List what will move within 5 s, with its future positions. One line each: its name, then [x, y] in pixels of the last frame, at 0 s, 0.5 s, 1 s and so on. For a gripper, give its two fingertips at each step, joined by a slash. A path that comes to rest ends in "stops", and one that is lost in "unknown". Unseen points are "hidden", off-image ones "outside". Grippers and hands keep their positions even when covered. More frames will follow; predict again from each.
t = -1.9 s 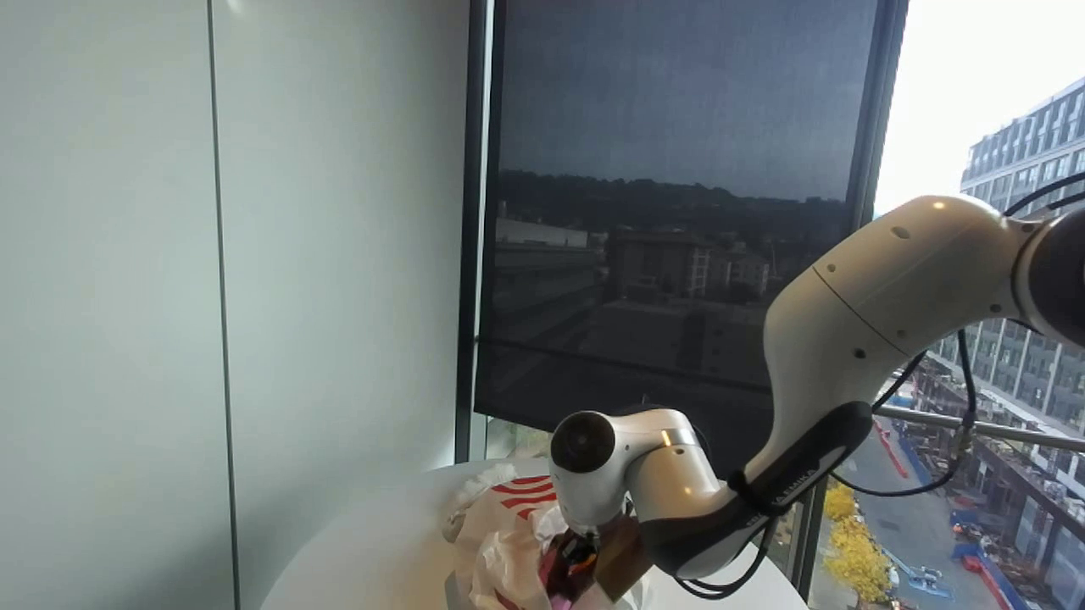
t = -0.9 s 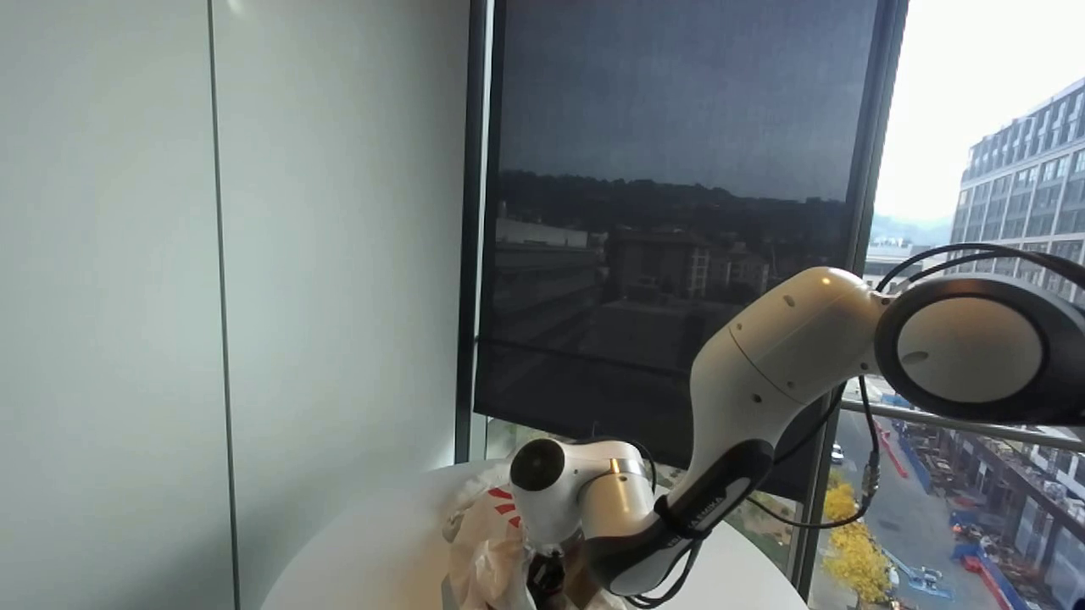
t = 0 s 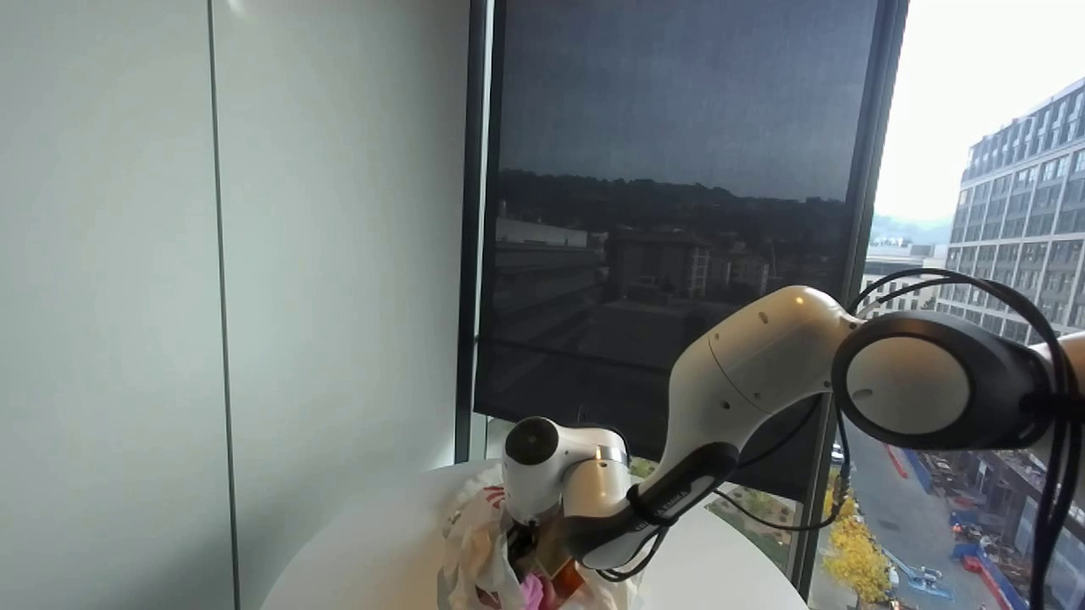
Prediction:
gripper: [535, 537]/[529, 543] [529, 555]/[523, 560] [542, 553]/[519, 570] [574, 535]/[538, 562] [593, 512]/[555, 539] [639, 518]/[598, 546] [649, 590]/[596, 607] [630, 595]/[577, 589] [630, 608]/[579, 597] outside/[581, 608] outside

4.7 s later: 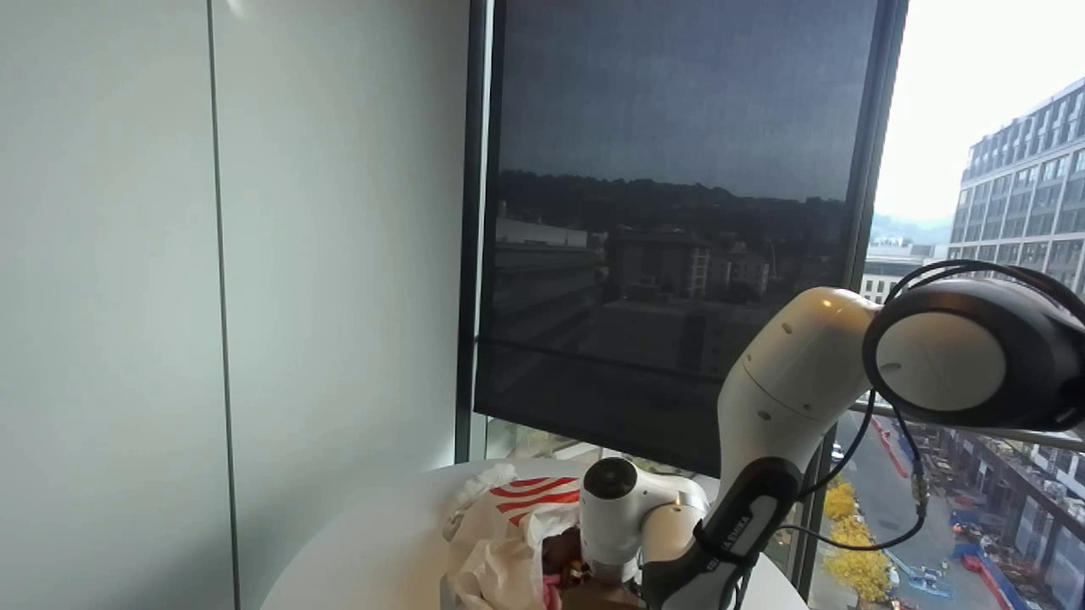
gripper: outside outside outside outside [657, 598]/[609, 604] [661, 579]/[613, 592] [644, 575]/[596, 577] [651, 583]/[603, 579] [638, 588]/[614, 586] [655, 595]/[651, 596] [692, 593]/[688, 596]

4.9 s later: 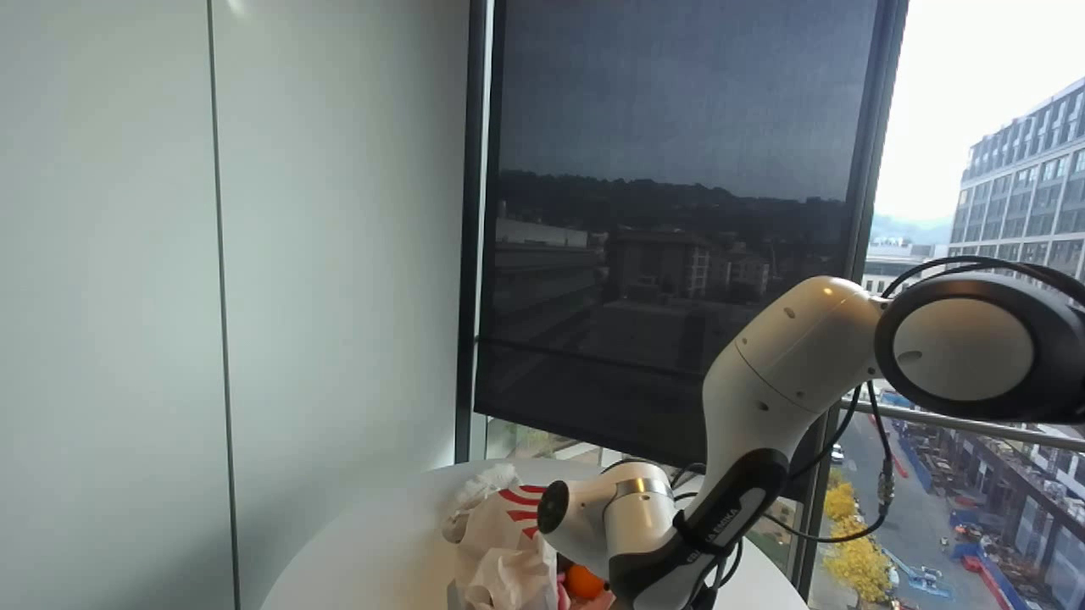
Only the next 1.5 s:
white plastic bag with red print: [561, 566] [584, 565] [599, 566] [606, 569]
orange ball: [585, 579] [620, 590] [635, 595] [632, 596]
dark brown item: [575, 557] hidden hidden [622, 568]
gripper: [688, 597]/[684, 599] [711, 545]/[708, 548] [703, 524]/[684, 538] [682, 525]/[630, 546]

